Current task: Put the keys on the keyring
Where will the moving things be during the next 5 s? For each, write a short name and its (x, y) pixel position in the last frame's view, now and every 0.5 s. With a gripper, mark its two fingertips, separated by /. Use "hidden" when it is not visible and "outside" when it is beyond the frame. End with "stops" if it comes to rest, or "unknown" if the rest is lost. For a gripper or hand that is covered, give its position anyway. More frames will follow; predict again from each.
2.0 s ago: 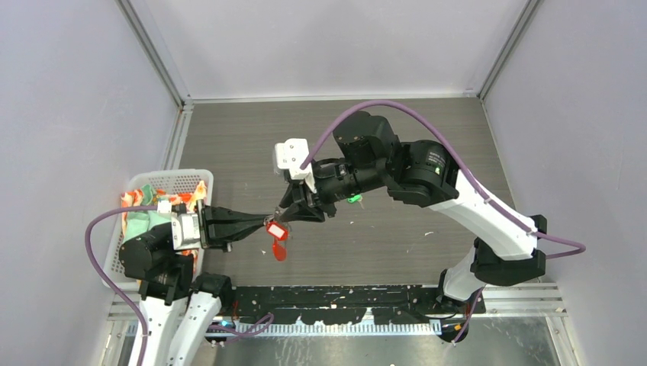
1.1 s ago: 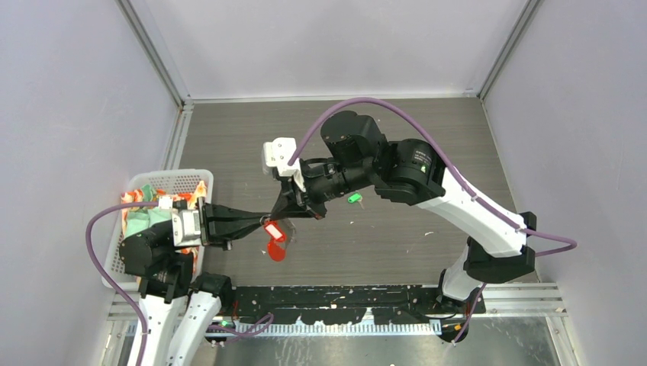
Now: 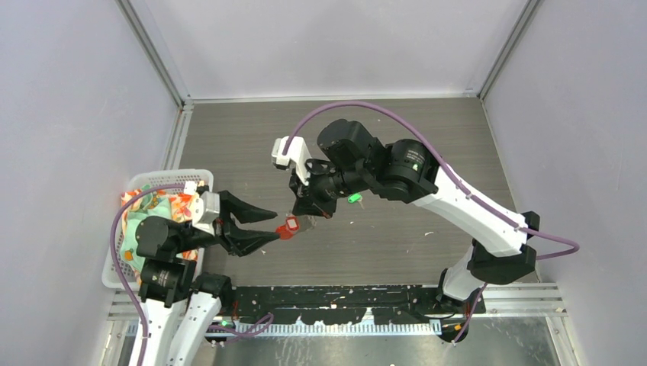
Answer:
metal keyring holder with red handle: (295, 225) (296, 229) (297, 233) (298, 239) (287, 242) (276, 242) (282, 244) (293, 246) (288, 246) (281, 238) (281, 242)
key with red tag: (292, 223) (287, 226) (282, 229) (279, 232) (285, 234) (280, 233) stops
robot's left gripper: (276, 213)/(279, 231) (277, 204)/(280, 213) (279, 208)/(280, 209) (279, 214)/(279, 216) (273, 205)/(276, 237) (277, 219)/(277, 228) (278, 220)/(278, 227) (277, 222)/(277, 226) stops
robot's right gripper: (295, 211)/(295, 211) (288, 211)/(288, 211) (288, 214)/(288, 214) (289, 219)/(289, 219) (293, 225)/(293, 225) (285, 223)/(285, 223) (282, 223)/(282, 223) (281, 222)/(281, 222) (285, 223)/(287, 209) (288, 217)/(290, 201) (289, 223)/(289, 212)

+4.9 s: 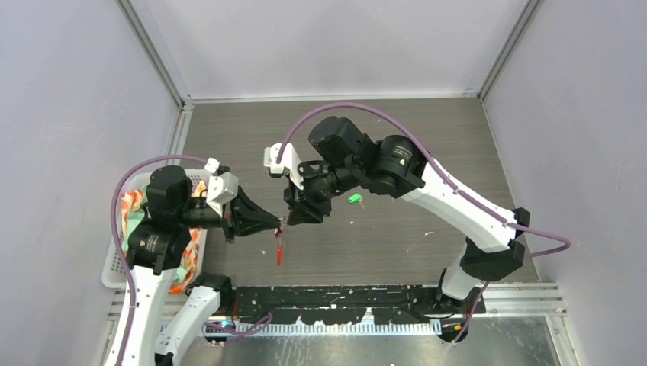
metal keyring holder with red handle: (280, 242) (285, 243) (290, 244) (296, 243) (299, 225) (295, 222) (295, 227) (295, 229) (295, 229) (290, 226) (289, 233)
key with red tag: (278, 231) (281, 232) (284, 233) (286, 228) (293, 210) (291, 205) (289, 211) (288, 217) (288, 217) (286, 214) (287, 222)
robot's left gripper: (280, 221)/(280, 221) (282, 219)/(282, 220) (283, 219)/(283, 223) (280, 208)/(281, 228) (289, 186)/(292, 211) (289, 191)/(291, 210) (286, 203)/(287, 209) (287, 204)/(288, 208) (287, 210)/(287, 211) (285, 204)/(285, 222) (286, 205)/(286, 219)
robot's right gripper: (289, 223)/(289, 211) (284, 226)/(284, 220) (285, 223)/(285, 223) (294, 225)/(294, 225) (296, 205)/(296, 205) (296, 201)/(296, 201) (294, 206)/(294, 206) (294, 209)/(294, 209) (293, 209)/(293, 209) (293, 205)/(293, 205) (291, 214)/(291, 214)

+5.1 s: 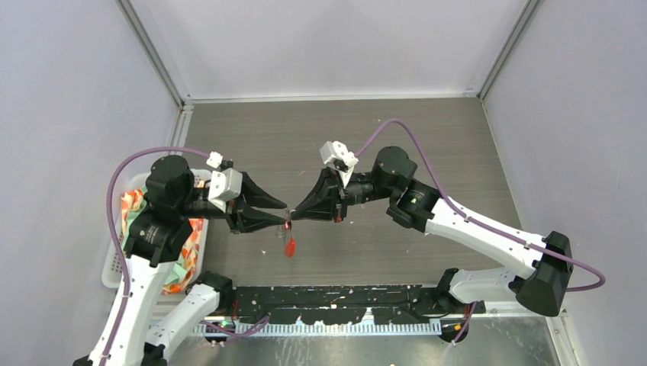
metal keyring holder with red handle: (288, 235) (291, 237) (293, 234) (294, 232) (295, 230) (296, 235) (295, 238) (293, 232) (298, 229) (297, 223) (297, 217)
key with red tag: (287, 224) (284, 225) (286, 225) (288, 225) (289, 226) (289, 227) (288, 227) (288, 224) (291, 215) (292, 208) (292, 201)
robot's left gripper: (287, 207)/(286, 219) (288, 211)/(288, 215) (286, 213)/(286, 214) (286, 214)/(286, 215) (288, 215)/(288, 215) (288, 216)/(288, 217) (288, 216)/(288, 217) (286, 210)/(287, 220) (286, 208)/(287, 223) (287, 211)/(287, 217) (283, 209)/(287, 242)
robot's right gripper: (291, 214)/(291, 214) (289, 215)/(289, 215) (290, 218)/(289, 211) (291, 209)/(290, 196) (293, 221)/(292, 212) (291, 217)/(290, 213) (291, 217)/(291, 217) (297, 216)/(297, 216) (295, 210)/(295, 210) (292, 210)/(292, 210) (295, 204)/(295, 204)

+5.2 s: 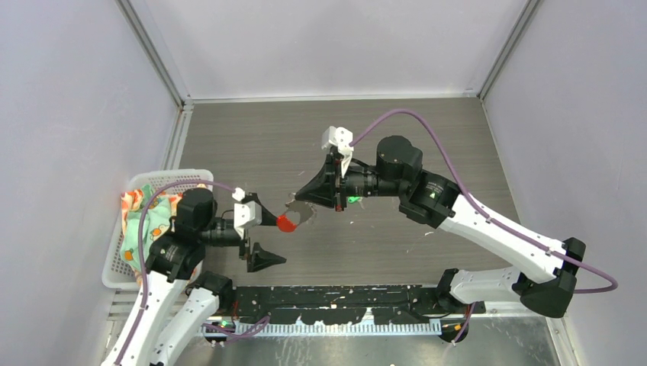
metal keyring holder with red handle: (296, 214) (297, 200) (298, 185) (297, 163) (295, 149) (294, 148) (293, 147) (291, 147) (326, 201) (325, 243) (311, 249)
key with red tag: (292, 198) (291, 189) (289, 180) (296, 177) hidden hidden hidden hidden hidden (316, 248) (337, 277)
robot's left gripper: (283, 224)/(286, 258) (288, 207)/(291, 215) (290, 200)/(290, 201) (291, 173)/(292, 173) (289, 160)/(290, 160) (289, 162)/(289, 162) (288, 160)/(288, 160) (287, 160)/(287, 160) (265, 179)/(282, 182) (274, 196)/(280, 212) (290, 216)/(289, 231)
robot's right gripper: (296, 195)/(296, 195) (292, 184)/(292, 184) (289, 190)/(303, 165) (337, 211)/(355, 185) (330, 200)/(347, 178) (318, 177)/(336, 155) (324, 166)/(332, 157) (325, 161)/(325, 161) (329, 178)/(329, 178) (330, 222)/(330, 222) (303, 221)/(303, 221)

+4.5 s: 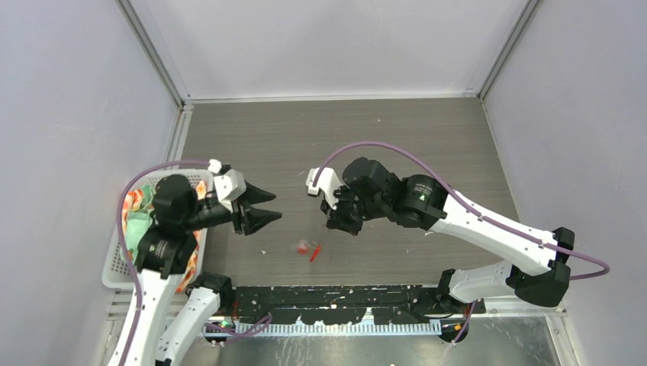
metal keyring holder with red handle: (320, 244) (310, 250) (301, 241) (299, 246) (296, 249) (290, 251) (284, 253) (289, 250) (294, 247) (296, 238) (294, 235)
key with red tag: (303, 247) (339, 279) (304, 247) (302, 253) (299, 258) (291, 261) (284, 265) (295, 263) (306, 261) (302, 249) (295, 243)
robot's left gripper: (276, 197)/(281, 212) (290, 217)/(290, 232) (293, 226)/(292, 233) (292, 230)/(292, 231) (292, 230)/(292, 232) (289, 230)/(289, 231) (283, 240)/(283, 241) (284, 241)/(284, 241) (289, 227)/(289, 228) (290, 217)/(290, 218) (290, 222)/(290, 222)
robot's right gripper: (329, 224)/(329, 224) (303, 221)/(303, 221) (296, 226)/(296, 226) (293, 228)/(293, 228) (293, 228)/(293, 228) (301, 235)/(304, 215) (314, 232)/(319, 203) (305, 238)/(308, 212) (300, 236)/(301, 218) (308, 211)/(322, 183) (359, 195)/(379, 186)

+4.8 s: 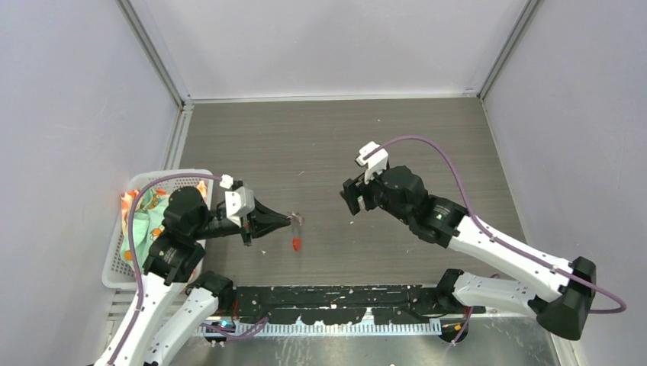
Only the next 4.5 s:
key with red tag: (297, 241) (293, 246) (294, 246) (292, 255) (295, 252) (298, 237) (292, 250) (295, 245) (293, 243) (291, 253)
key with green tag: hidden (356, 199) hidden hidden (341, 214) (342, 214) (341, 214) (341, 214) (341, 215) (338, 223)
robot's right gripper: (342, 192)/(364, 176) (359, 197)/(376, 191) (349, 195)/(361, 191) (339, 208)/(350, 202) (339, 197)/(350, 191) (337, 211)/(347, 203) (340, 209)/(348, 202) (339, 212)/(344, 208) (342, 209)/(342, 209) (337, 212)/(338, 211)

